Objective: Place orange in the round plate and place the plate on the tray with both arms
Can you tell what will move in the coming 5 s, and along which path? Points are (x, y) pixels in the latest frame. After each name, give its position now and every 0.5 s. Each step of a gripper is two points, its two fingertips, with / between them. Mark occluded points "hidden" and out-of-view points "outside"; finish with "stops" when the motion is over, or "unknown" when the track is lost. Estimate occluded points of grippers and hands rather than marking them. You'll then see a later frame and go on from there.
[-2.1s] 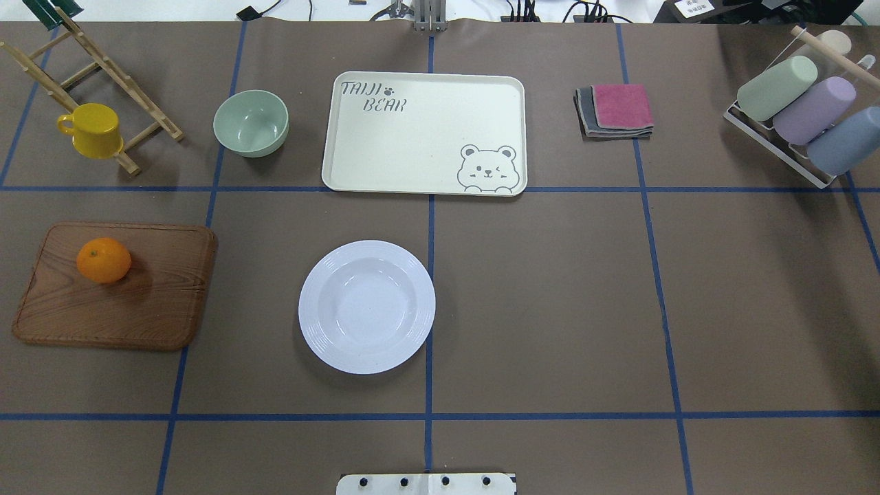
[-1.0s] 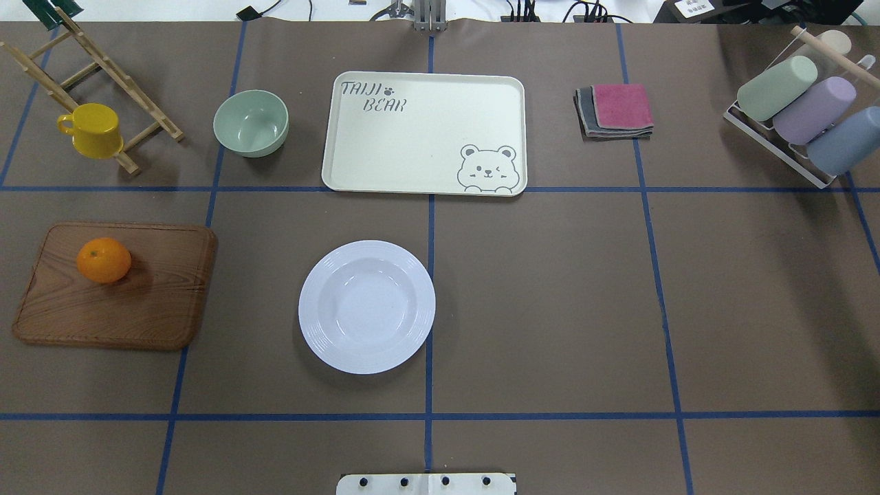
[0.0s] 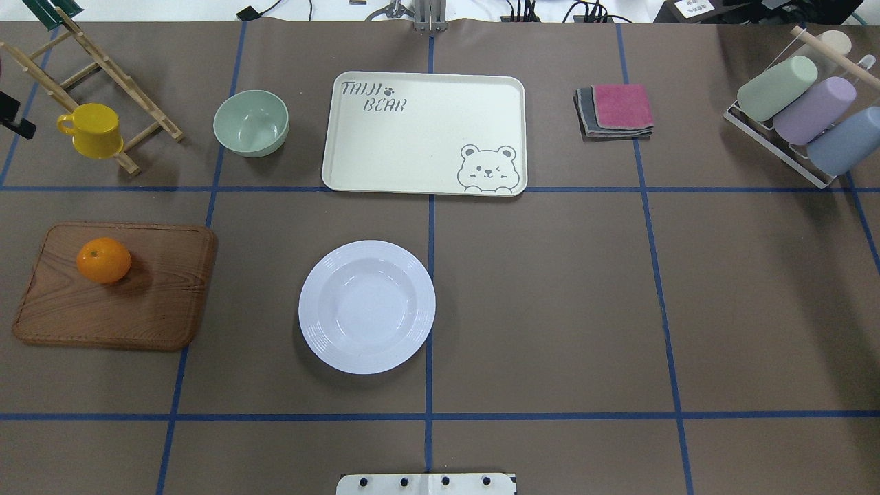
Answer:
orange: (104, 260) (104, 260) (104, 260) (104, 260) (104, 260) (104, 260) (107, 260) (110, 261) (156, 231) (240, 207) (304, 246)
robot's left gripper: outside/(29, 134) (62, 169)/(111, 173) (78, 210)/(126, 219) (60, 231)/(109, 240) (71, 241)/(120, 250) (77, 248)/(127, 257) (80, 253)/(123, 262) (89, 253)/(127, 261) (131, 230)/(171, 236) (219, 201)/(263, 205) (284, 238)/(327, 244)

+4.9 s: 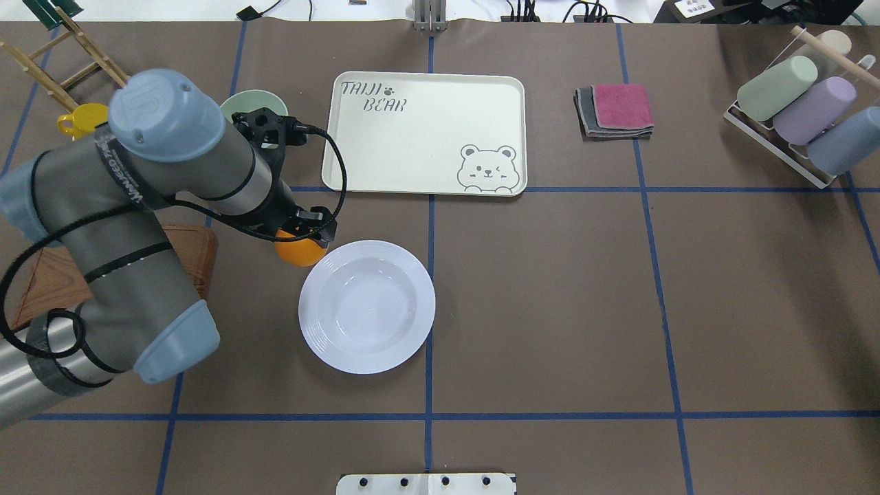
orange: (300, 242) (339, 283) (350, 304) (353, 313) stops
robot's left gripper: (278, 233)/(322, 239) (319, 273)/(361, 281) (331, 302)/(372, 310) (325, 301)/(377, 312) (323, 287)/(376, 300) (322, 275)/(375, 288) (325, 274)/(378, 287) (326, 274)/(379, 287) (327, 272)/(380, 285) (312, 253)/(365, 265) (234, 196)/(285, 210)
robot's right gripper: outside outside outside outside outside (797, 232)/(829, 229) (727, 248)/(753, 243) (673, 228)/(698, 223) (616, 198)/(641, 192) (575, 173)/(606, 173) (550, 181)/(585, 182)

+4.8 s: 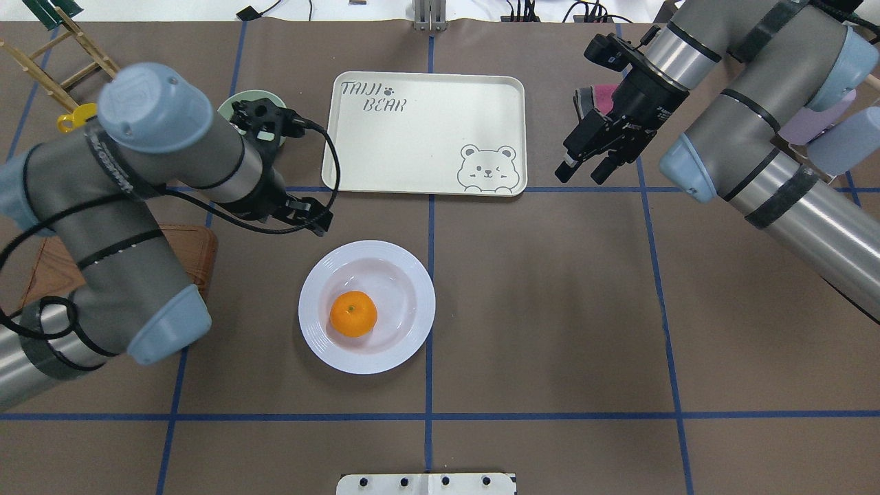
robot's left gripper: (270, 217)/(322, 230) (196, 177)/(246, 194) (179, 176)/(229, 193) (165, 174)/(214, 191) (129, 163)/(177, 179) (123, 163)/(172, 179) stops
robot's right gripper: (560, 178)/(594, 179) (534, 185)/(569, 185) (537, 241)/(570, 238) (563, 261)/(591, 255) (538, 248)/(568, 240) (499, 252)/(535, 245) (493, 256)/(531, 252) (454, 285)/(495, 288) (436, 298)/(475, 309) (411, 322)/(446, 337) (394, 334)/(429, 351)

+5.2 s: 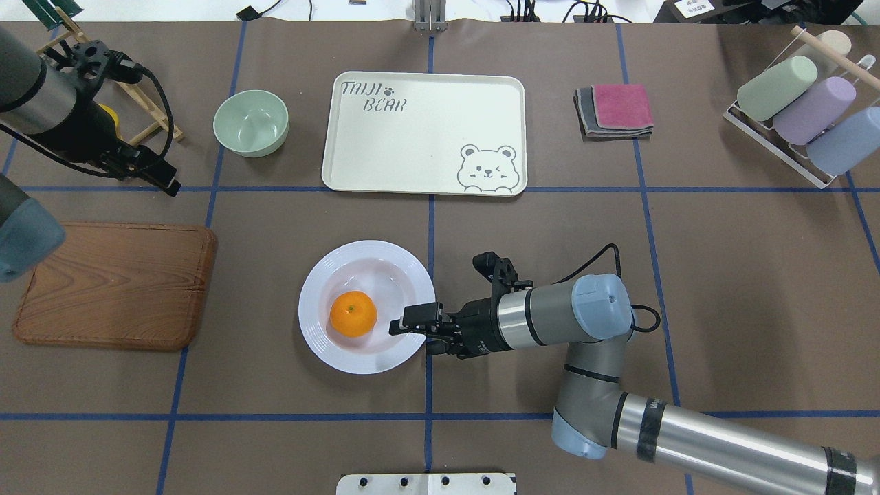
orange: (353, 313) (353, 313) (352, 313) (348, 312) (341, 299) (350, 238) (377, 173) (403, 147) (409, 143) (413, 141) (417, 139)
white round plate: (367, 307) (367, 307) (366, 306) (363, 306) (357, 293) (366, 233) (394, 168) (421, 143) (428, 141) stops
robot's right gripper: (392, 328)/(426, 347) (392, 312)/(426, 333) (390, 309)/(417, 326) (397, 319)/(401, 322) (394, 312)/(398, 314) (393, 253)/(396, 257) (431, 185)/(433, 189) (446, 164)/(449, 168) (453, 160)/(456, 164) (458, 160)/(461, 164) (453, 149)/(468, 169)

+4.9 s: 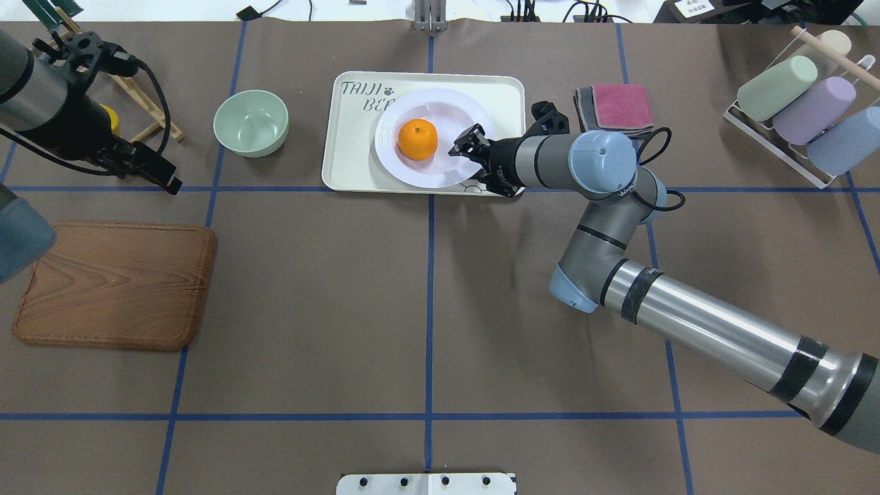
robot's left gripper: (127, 172)/(175, 187) (127, 172)/(175, 187) (126, 170)/(174, 185) (97, 158)/(147, 171) (41, 150)/(93, 164) (17, 151)/(69, 166) (15, 150)/(67, 166) (15, 151)/(67, 166) (16, 148)/(68, 164) outside/(44, 154) outside
robot's right gripper: (454, 151)/(466, 168) (468, 138)/(494, 176) (575, 153)/(600, 190) (704, 201)/(734, 229) (795, 255)/(830, 275) (851, 297)/outside outside outside outside outside outside

